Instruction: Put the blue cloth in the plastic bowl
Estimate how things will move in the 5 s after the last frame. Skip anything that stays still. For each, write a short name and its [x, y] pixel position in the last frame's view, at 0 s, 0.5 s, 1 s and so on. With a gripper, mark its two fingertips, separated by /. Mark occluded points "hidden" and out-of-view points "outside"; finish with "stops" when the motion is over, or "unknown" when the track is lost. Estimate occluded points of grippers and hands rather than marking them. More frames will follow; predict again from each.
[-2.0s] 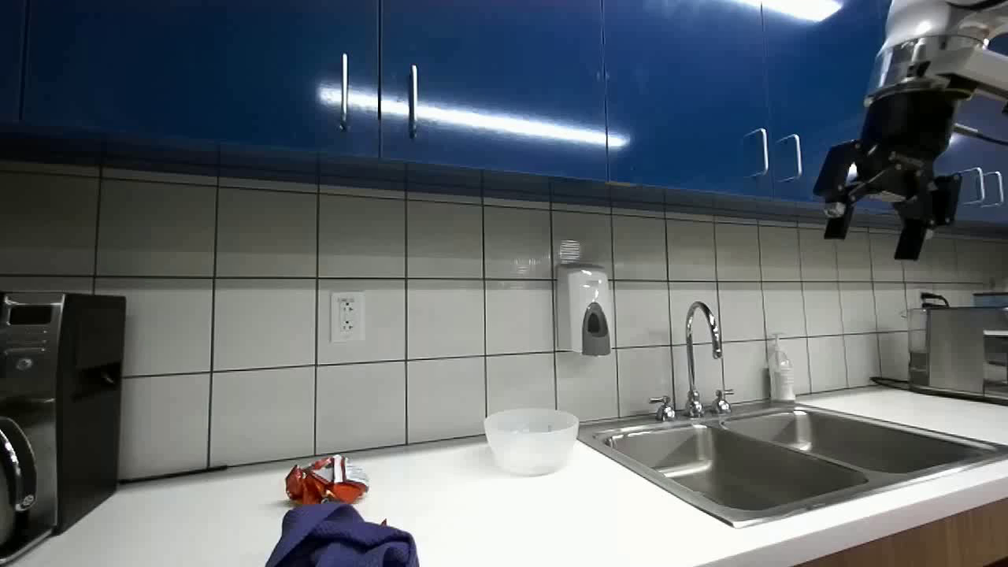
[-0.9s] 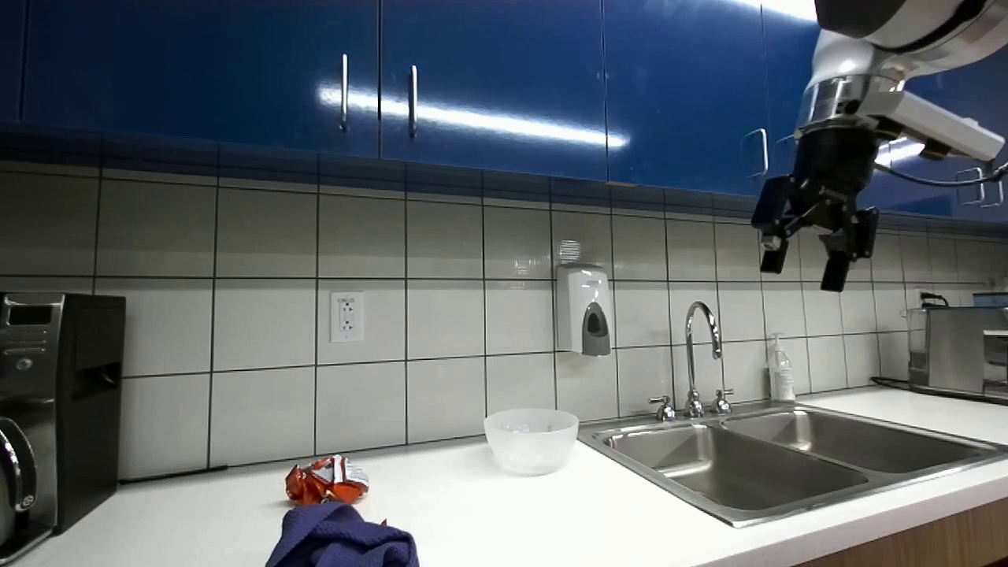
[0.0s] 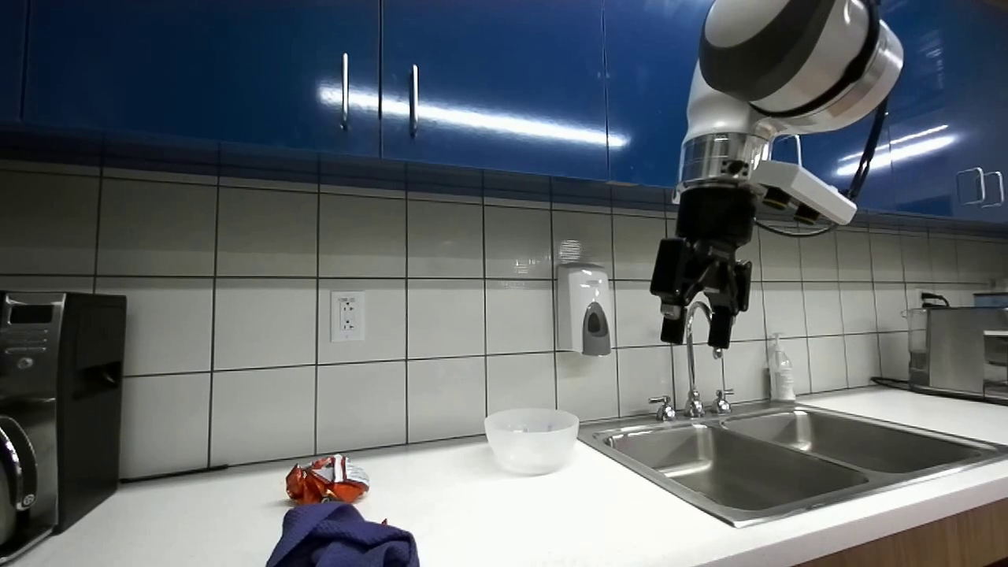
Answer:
gripper: [714, 347]/[675, 344] [649, 360]/[613, 366] [572, 382]/[534, 394] [498, 408]/[455, 427] [433, 433]/[385, 465] [391, 469]/[340, 518] [378, 485]/[326, 535] [378, 488]/[326, 538] [385, 499]/[335, 551] [379, 521]/outside [379, 526]/outside

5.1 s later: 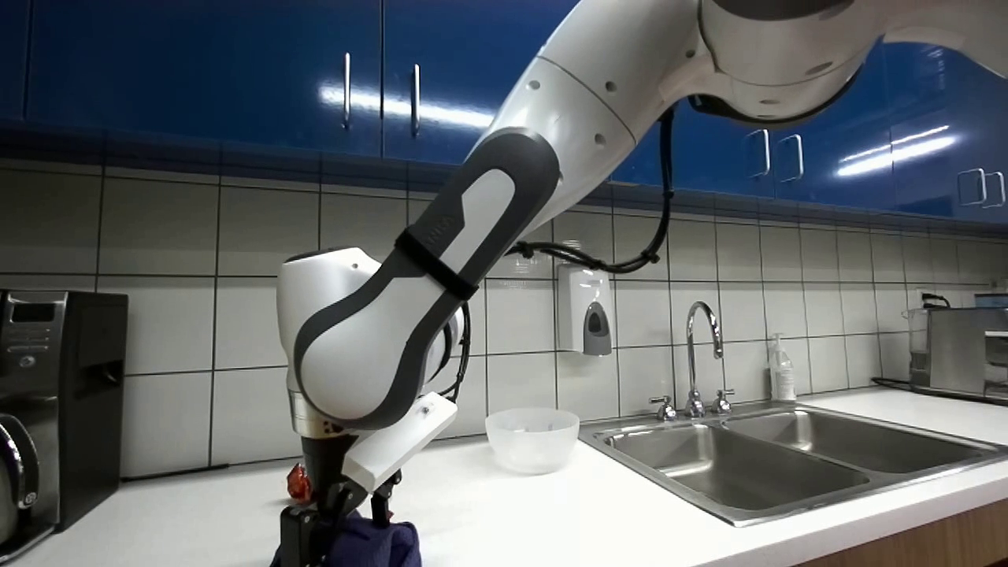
blue cloth: [343, 551] [342, 552] [342, 553] [348, 548] [367, 536] [416, 511] [477, 479] [510, 449] [529, 436] [529, 422] [529, 409]
gripper: [378, 525]/outside [367, 537]/outside [356, 555]/[352, 560] [366, 541]/[363, 545] [390, 519]/[385, 522] [438, 482]/[433, 484] [499, 443]/[495, 445] [529, 420]/[525, 422] [544, 407]/[540, 408] [537, 390]/[534, 391] [541, 382]/[538, 383]

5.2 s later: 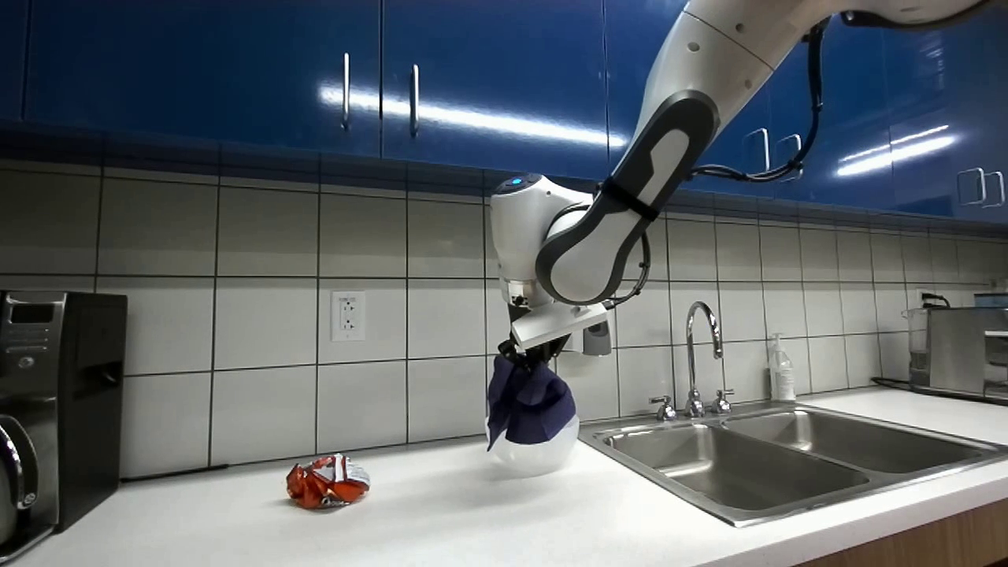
blue cloth: [529, 403] [528, 405] [528, 407] [530, 415] [531, 423] [529, 427] [531, 436] stops
gripper: [540, 377]/[538, 379] [538, 381]/[535, 383] [540, 384]/[537, 386] [549, 399]/[546, 400] [547, 409]/[544, 410] [544, 411]/[538, 414] [549, 406]/[520, 417] [543, 401]/[503, 413] [542, 388]/[500, 399] [553, 386]/[505, 399] [568, 406]/[510, 423]

